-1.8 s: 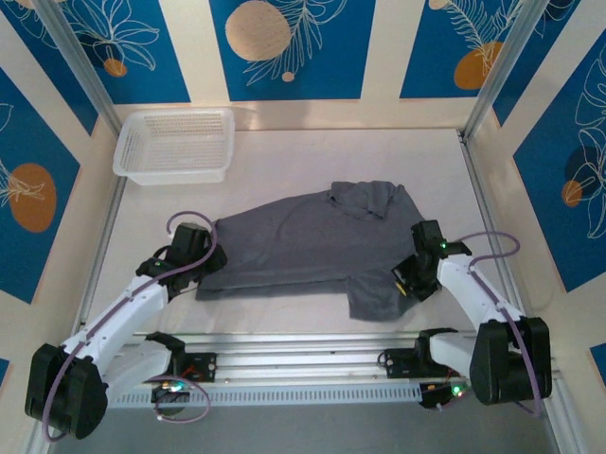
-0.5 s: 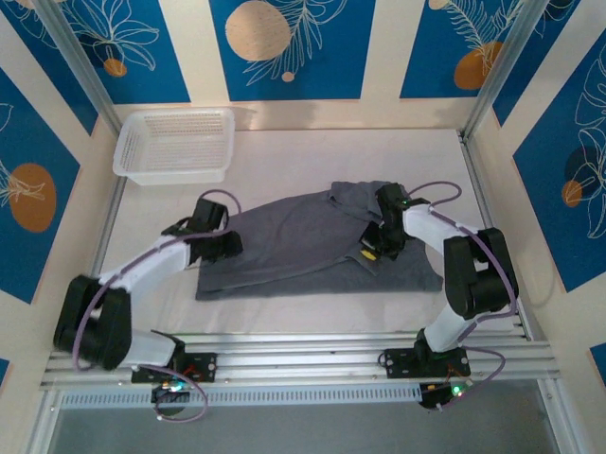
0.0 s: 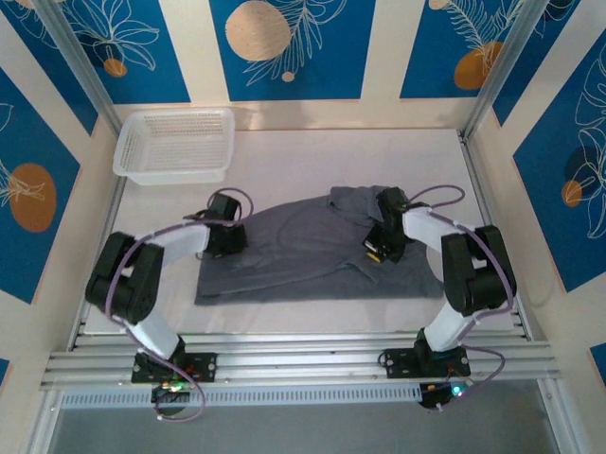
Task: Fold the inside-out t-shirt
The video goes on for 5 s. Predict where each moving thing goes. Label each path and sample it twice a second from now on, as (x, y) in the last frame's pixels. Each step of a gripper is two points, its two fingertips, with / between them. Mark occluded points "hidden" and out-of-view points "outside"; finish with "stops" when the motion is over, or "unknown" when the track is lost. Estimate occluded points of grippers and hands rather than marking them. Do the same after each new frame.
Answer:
gray t-shirt: (324, 250) (320, 263) (320, 264) (320, 264) (320, 263) (322, 258) (322, 256) (322, 256) (323, 257) (325, 259) (329, 260)
robot's left gripper: (238, 246)/(238, 246) (224, 236)/(239, 232) (222, 238)/(238, 234) (218, 241)/(235, 237) (218, 242)/(235, 238) (218, 242)/(234, 238) (217, 247)/(235, 243) (199, 239)/(226, 234) (203, 245)/(222, 240) (212, 236)/(213, 236) (219, 282)/(235, 283)
robot's right gripper: (373, 255)/(374, 255) (392, 215)/(401, 222) (375, 220)/(381, 224) (373, 218)/(384, 224) (377, 227)/(377, 228) (372, 135)/(381, 144) (368, 179)/(388, 179) (378, 193)/(383, 193) (382, 182)/(382, 182) (381, 185)/(381, 185) (380, 187)/(380, 187)

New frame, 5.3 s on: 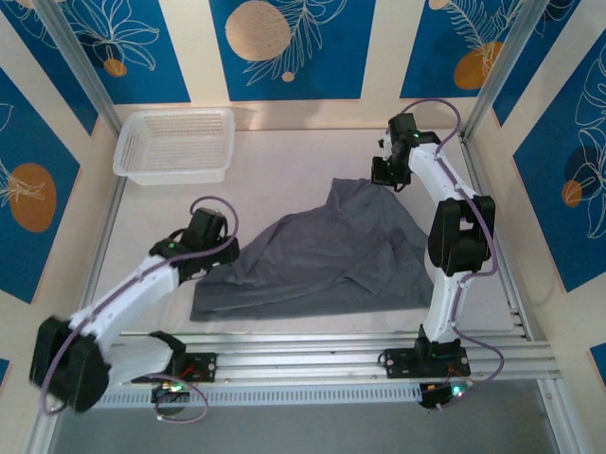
robot's left gripper: (215, 249)/(231, 247) (230, 258)/(243, 255) (222, 249)/(223, 249) (221, 233)/(228, 231) (228, 251)/(228, 251) (219, 220)/(220, 220) (208, 200)/(214, 198) (235, 231)/(245, 231) (203, 225)/(208, 226) (218, 225)/(226, 223) (223, 227)/(225, 227)
robot's right gripper: (378, 181)/(379, 181) (378, 181)/(378, 181) (387, 183)/(388, 183) (397, 187)/(398, 187) (396, 187)/(397, 187) (412, 190)/(413, 190) (407, 189)/(407, 189) stops

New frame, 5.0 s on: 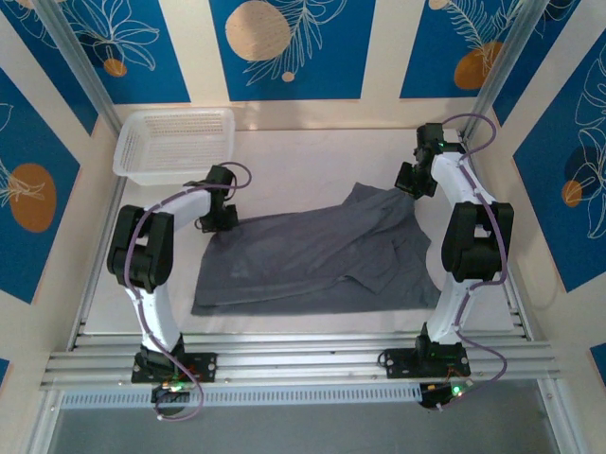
gray t-shirt: (322, 257) (321, 256) (321, 256) (321, 256) (320, 256) (320, 255) (319, 255) (319, 259) (319, 265) (320, 269) (320, 270)
robot's left gripper: (223, 227)/(224, 227) (212, 221)/(214, 220) (208, 218)/(215, 216) (217, 209)/(225, 209) (215, 219)/(220, 220) (213, 220)/(213, 220) (210, 209)/(210, 208) (204, 212)/(205, 212) (197, 239)/(197, 238) (193, 266)/(194, 265) (202, 240)/(212, 235)
robot's right gripper: (406, 189)/(407, 189) (416, 195)/(416, 196) (412, 196)/(413, 196) (411, 197)/(411, 197) (411, 197)/(411, 197) (411, 197)/(412, 197) (413, 195)/(413, 195) (418, 190)/(419, 190) (417, 215)/(417, 215) (412, 239)/(414, 242) (393, 197)/(413, 210)

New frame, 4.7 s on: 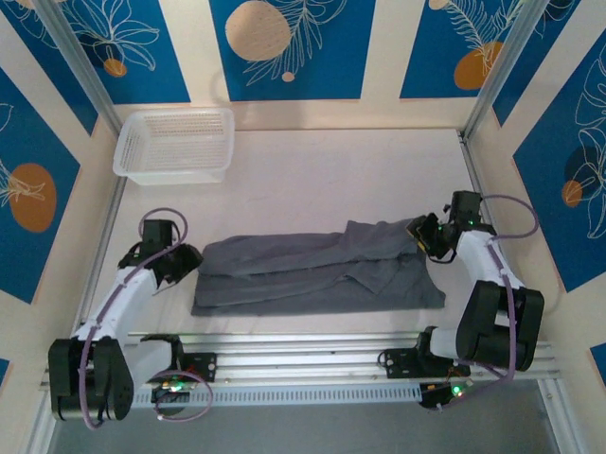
gray t-shirt: (320, 270) (320, 270) (320, 269) (320, 269) (319, 272) (319, 272) (320, 260) (313, 246) (294, 248) (291, 249) (294, 240)
robot's left gripper: (190, 265)/(198, 259) (211, 242)/(222, 238) (213, 247)/(226, 243) (211, 246)/(225, 243) (212, 247)/(226, 244) (241, 244)/(241, 244) (272, 235)/(273, 235) (317, 184)/(317, 184) (314, 170)/(320, 170) (296, 204)/(297, 205) (308, 198)/(309, 198)
robot's right gripper: (410, 230)/(418, 240) (369, 202)/(391, 209) (354, 221)/(360, 222) (370, 225)/(371, 225) (377, 274)/(388, 280) (382, 251)/(383, 251) (380, 255)/(380, 255) (312, 279)/(314, 280) (303, 262)/(308, 264) (349, 283)/(350, 283) (340, 288)/(340, 288)

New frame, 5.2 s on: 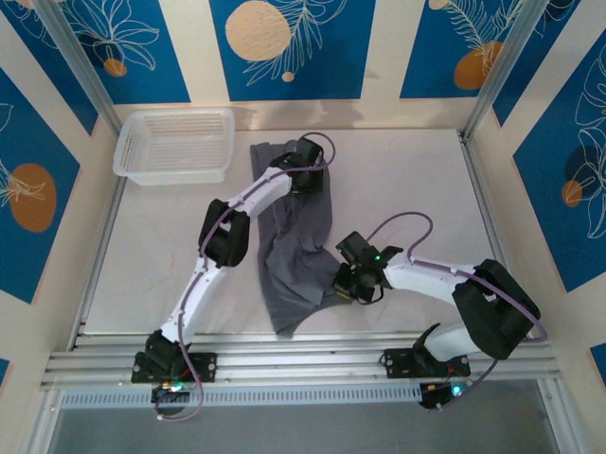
gray t-shirt: (296, 235) (289, 227) (289, 227) (289, 227) (288, 227) (288, 227) (291, 230) (295, 217) (294, 191) stops
robot's left gripper: (314, 186)/(314, 186) (317, 172)/(318, 171) (279, 170)/(290, 168) (237, 242)/(248, 238) (231, 283)/(245, 275) (247, 287)/(249, 285) (251, 285)/(251, 285) (253, 250)/(253, 250) (256, 169)/(256, 169) (239, 176)/(259, 168) (246, 223)/(258, 219)
robot's right gripper: (341, 291)/(342, 291) (309, 309)/(311, 310) (340, 278)/(352, 286) (320, 286)/(329, 291) (316, 282)/(317, 282) (319, 284)/(319, 284) (325, 288)/(325, 288) (340, 262)/(340, 262) (336, 162)/(337, 162) (329, 158)/(343, 164) (325, 227)/(338, 232)

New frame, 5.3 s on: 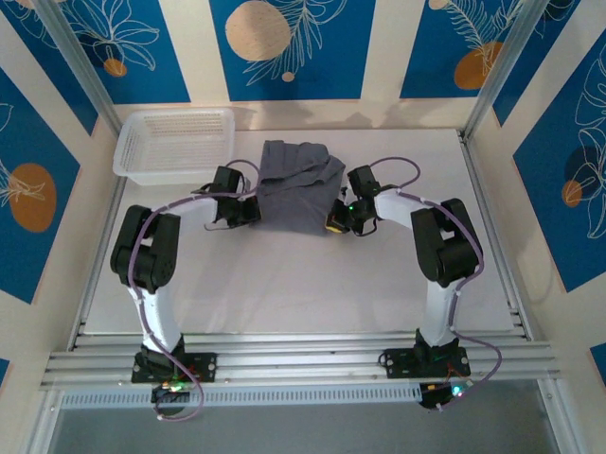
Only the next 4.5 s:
gray t-shirt: (296, 188) (294, 213) (294, 217) (299, 258) (299, 258) (299, 258) (299, 256) (296, 251) (293, 247) (293, 247)
robot's left gripper: (259, 216)/(259, 216) (255, 255)/(259, 254) (256, 251)/(261, 250) (253, 265)/(263, 264) (249, 258)/(264, 256) (262, 259)/(262, 259) (257, 231)/(257, 231) (245, 216)/(245, 216) (225, 208)/(238, 201) (231, 220)/(246, 214)
robot's right gripper: (328, 226)/(328, 226) (328, 246)/(340, 250) (330, 249)/(331, 249) (341, 253)/(353, 257) (327, 240)/(330, 241) (328, 237)/(328, 237) (331, 208)/(332, 208) (317, 193)/(321, 195) (323, 184)/(338, 189) (315, 202)/(327, 204)

